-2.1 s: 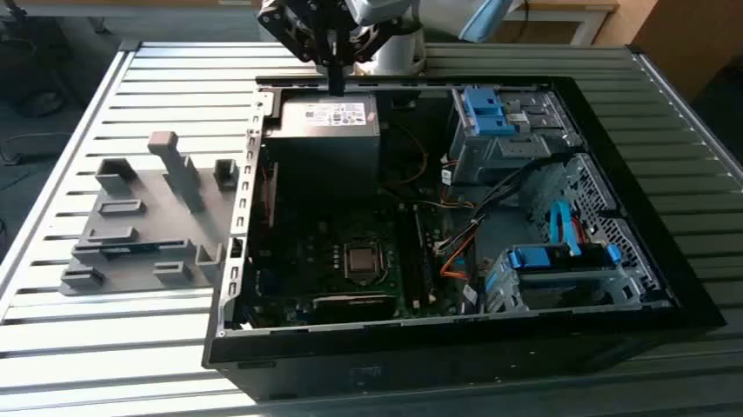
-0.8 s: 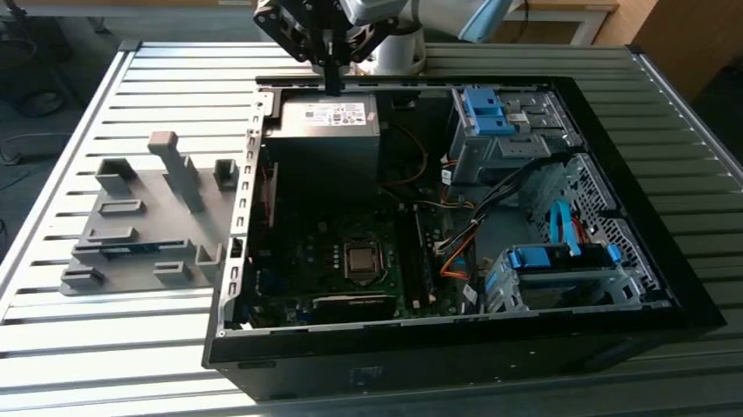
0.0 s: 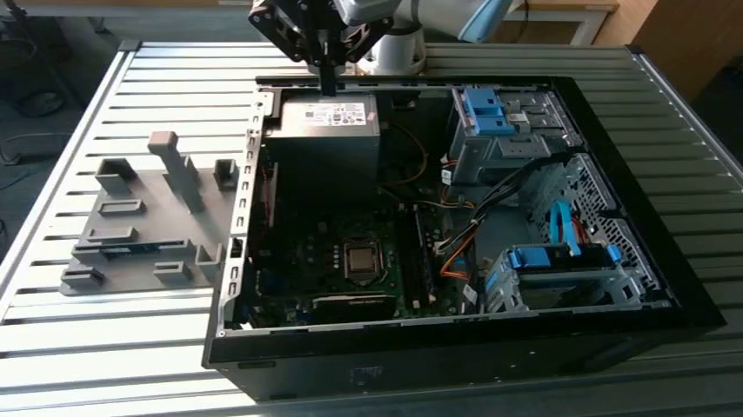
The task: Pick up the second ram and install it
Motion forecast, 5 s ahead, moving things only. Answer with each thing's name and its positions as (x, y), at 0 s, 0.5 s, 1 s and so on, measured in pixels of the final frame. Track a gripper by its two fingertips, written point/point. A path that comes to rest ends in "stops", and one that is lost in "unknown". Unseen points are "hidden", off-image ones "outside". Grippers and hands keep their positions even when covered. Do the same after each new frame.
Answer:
gripper: (331, 94)/(331, 93) (329, 93)/(329, 93) (327, 93)/(327, 93) (325, 93)/(324, 93) (323, 93)/(322, 93) (320, 93)/(320, 93) (318, 93)/(318, 93) (316, 93)/(316, 93) (314, 93)/(314, 93) stops

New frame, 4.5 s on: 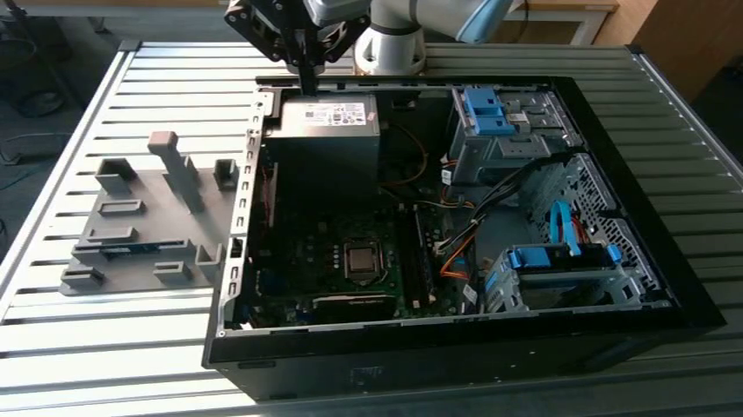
gripper: (312, 93)/(311, 93) (309, 93)/(308, 93) (304, 93)/(304, 93) (299, 93)/(298, 93) (294, 93)/(293, 93) (289, 93)/(288, 93) (284, 93)/(284, 93) (280, 93)/(279, 93) (275, 94)/(275, 94) (270, 94)/(270, 94) (265, 94)/(265, 94)

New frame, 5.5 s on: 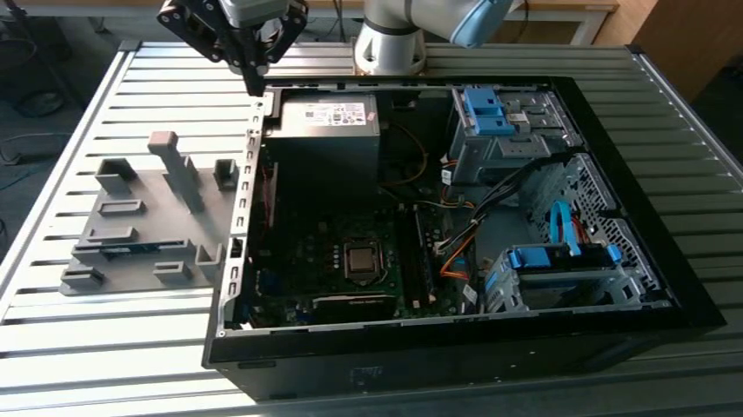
gripper: (261, 94)/(260, 94) (256, 94)/(255, 94) (251, 94)/(250, 94) (246, 94)/(245, 94) (241, 94)/(240, 94) (235, 94)/(234, 94) (229, 95)/(229, 94) (225, 95)/(224, 95) (221, 95)/(220, 95) (217, 95)/(216, 95) (210, 95)/(210, 95)

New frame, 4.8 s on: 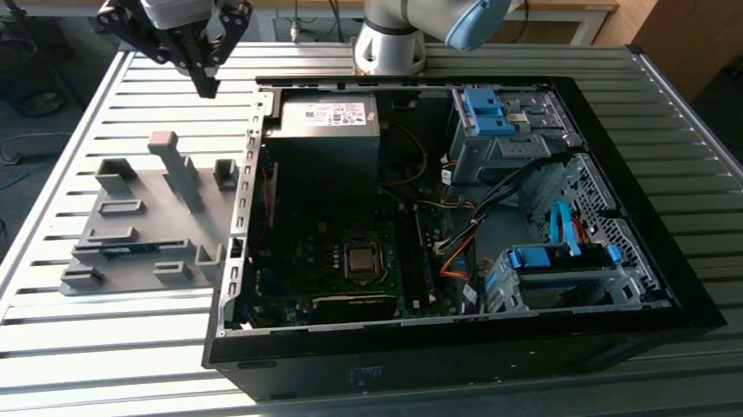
gripper: (213, 95)/(213, 95) (207, 95)/(206, 95) (202, 95)/(201, 95) (197, 95)/(196, 95) (190, 96)/(190, 96) (184, 96)/(184, 96) (180, 96)/(180, 96) (177, 96)/(177, 96) (173, 96)/(172, 96) (168, 96)/(168, 96) (165, 96)/(165, 96)

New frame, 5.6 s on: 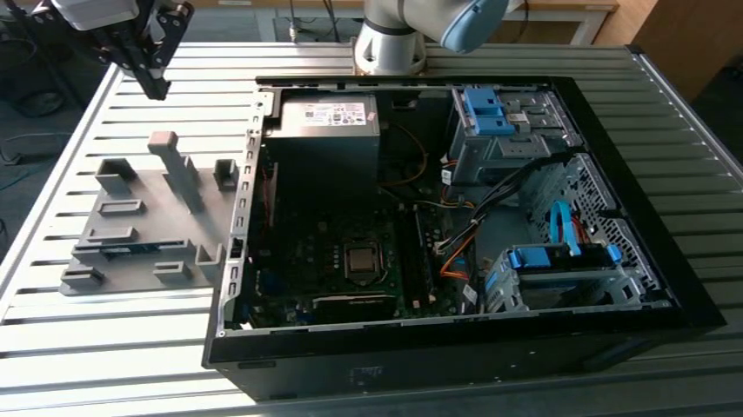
gripper: (163, 96)/(162, 96) (159, 96)/(158, 96) (156, 96)/(155, 96) (153, 96)/(153, 96) (150, 97)/(150, 97) (146, 97)/(146, 97) (143, 98)/(142, 98) (138, 103)/(137, 102) (133, 107)/(132, 107) (127, 110)/(126, 110) (120, 113)/(119, 113)

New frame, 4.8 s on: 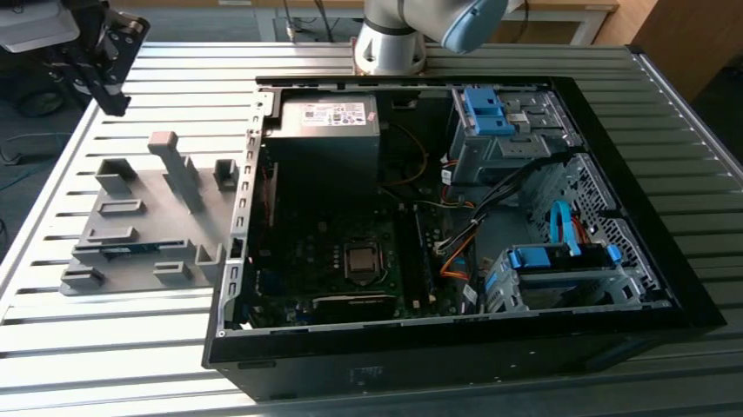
gripper: (122, 112)/(121, 112) (116, 115)/(115, 115) (109, 118)/(109, 118) (101, 119)/(101, 119) (92, 123)/(91, 123) (82, 128)/(81, 128) (71, 132)/(70, 132) (63, 134)/(62, 134) (55, 135)/(55, 135) (49, 136)/(49, 136) (46, 136)/(46, 136)

